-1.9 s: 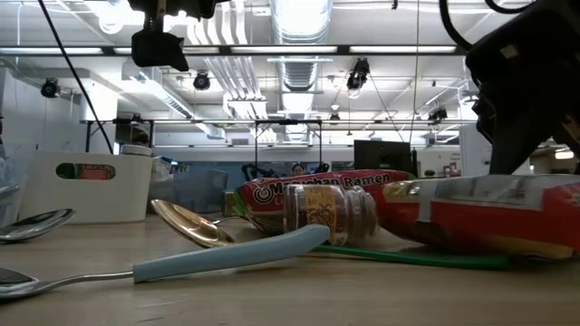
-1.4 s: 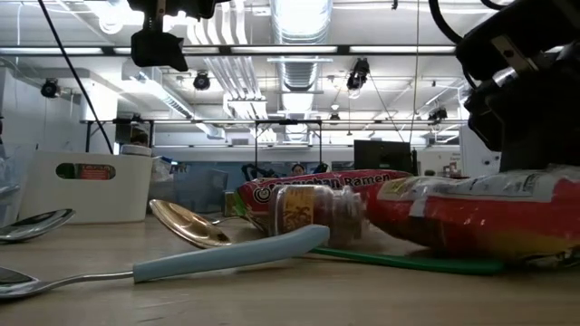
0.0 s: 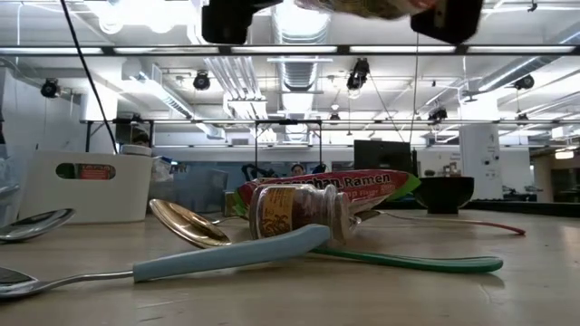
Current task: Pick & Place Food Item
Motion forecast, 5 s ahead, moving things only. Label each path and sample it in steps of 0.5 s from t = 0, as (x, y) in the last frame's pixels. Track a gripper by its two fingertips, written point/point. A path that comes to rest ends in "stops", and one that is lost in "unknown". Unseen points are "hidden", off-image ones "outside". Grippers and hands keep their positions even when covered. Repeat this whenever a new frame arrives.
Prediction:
red ramen packet: (362, 2) hidden hidden hidden (275, 4) (259, 11) (233, 24) (205, 56) (186, 92) (173, 121) (172, 152)
robot's left gripper: outside outside outside outside outside outside outside (237, 22)/(237, 22) (210, 65)/(210, 65) (192, 98)/(193, 98) (196, 134)/(196, 134)

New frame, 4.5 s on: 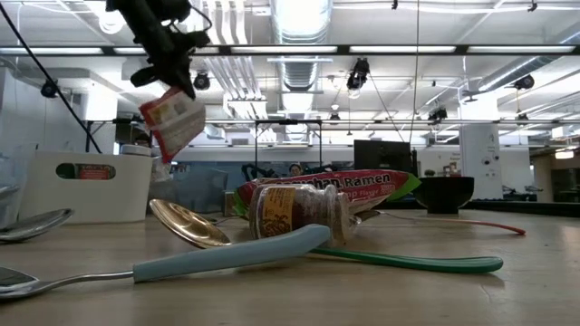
red ramen packet: (173, 121) (172, 152) (168, 160) (164, 169) (161, 175) stops
robot's left gripper: (192, 98)/(193, 98) (196, 134)/(196, 134) (189, 155)/(189, 155) (183, 167)/(183, 167) (172, 167)/(182, 167) (162, 166)/(173, 168) (169, 160)/(180, 161) (186, 133)/(197, 128) (192, 90)/(198, 77) (189, 60)/(191, 39) (181, 60)/(180, 36)
robot's right gripper: outside outside outside outside outside outside outside outside outside/(371, 42) (349, 54)/(399, 108) (369, 112)/(424, 166)

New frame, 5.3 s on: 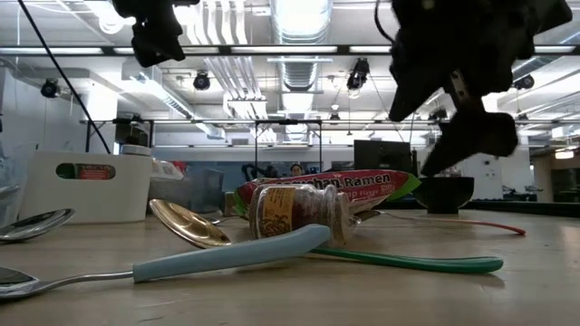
red-handled metal utensil: (430, 221) (430, 221) (433, 221) (446, 223) (467, 164) (367, 20) hidden hidden hidden hidden hidden
robot's left gripper: (182, 59)/(178, 36) (178, 66)/(175, 43) (175, 70)/(172, 47) (175, 70)/(171, 47) (178, 61)/(176, 37) (231, 19)/outside outside outside outside outside outside
robot's right gripper: (395, 124)/(423, 173) (435, 204)/(431, 208) (432, 258)/(429, 253) (427, 237)/(427, 237) (469, 196)/(469, 196) (340, 42)/(340, 42) outside outside outside outside outside

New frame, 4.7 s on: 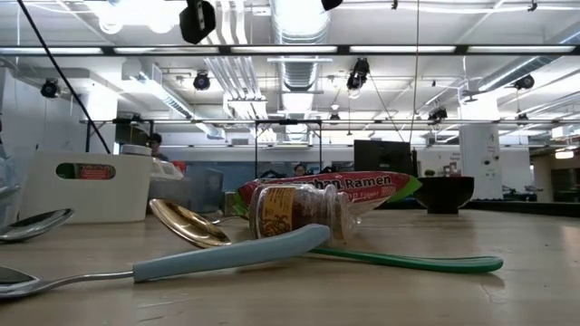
red-handled metal utensil: hidden hidden hidden (62, 14) (2, 74) (0, 127) (0, 167) hidden hidden hidden hidden
clear plastic container: (5, 186) (5, 186) (5, 186) (5, 186) (5, 186) (4, 186) (3, 181) (2, 161) hidden hidden hidden
robot's left gripper: outside outside (65, 2)/(65, 2) outside outside outside outside outside outside outside outside
robot's right gripper: outside outside outside outside outside outside outside outside outside/(292, 0) outside/(288, 8) (267, 62)/(293, 91)

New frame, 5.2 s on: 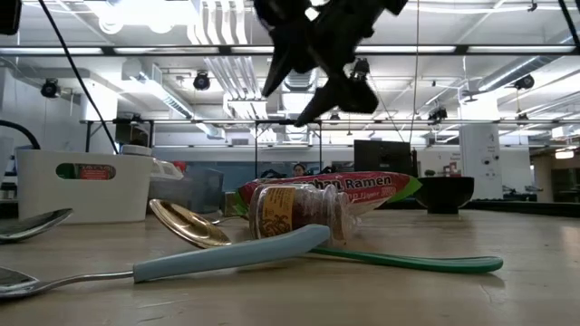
pink and green Maruchan ramen packet: (326, 197) (326, 197) (326, 197) (318, 197) (309, 197) (304, 197) (302, 197) (289, 194) (268, 191) (264, 192) (258, 189)
robot's left gripper: outside outside (48, 62)/(41, 24) (36, 52)/(26, 11) (38, 54)/(28, 14) (39, 55)/(30, 15) (44, 57)/(36, 18) (42, 56)/(33, 17) (37, 55)/(28, 14) stops
robot's right gripper: (266, 97)/(295, 126) (346, 136)/(383, 153) (377, 123)/(422, 143) (402, 179)/(453, 198) (369, 134)/(412, 178) (354, 132)/(384, 178) (332, 154)/(363, 200) (293, 145)/(321, 192) (277, 150)/(307, 192) (277, 158)/(307, 198) (256, 182)/(266, 196)

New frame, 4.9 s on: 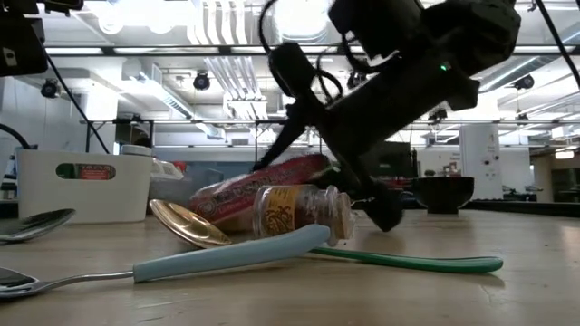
pink and green Maruchan ramen packet: (262, 193) (243, 176) (145, 11) hidden hidden hidden (97, 3) (120, 3) (156, 18) (184, 67) (194, 118)
robot's left gripper: (37, 53)/(28, 12) (33, 47)/(21, 3) (116, 49)/(116, 12) (162, 6)/outside outside outside outside outside outside (193, 56)/(194, 56) (206, 102)/(206, 102)
robot's right gripper: (253, 181)/(268, 203) (247, 161)/(253, 170) (166, 4)/(170, 19) outside outside outside outside outside outside outside outside

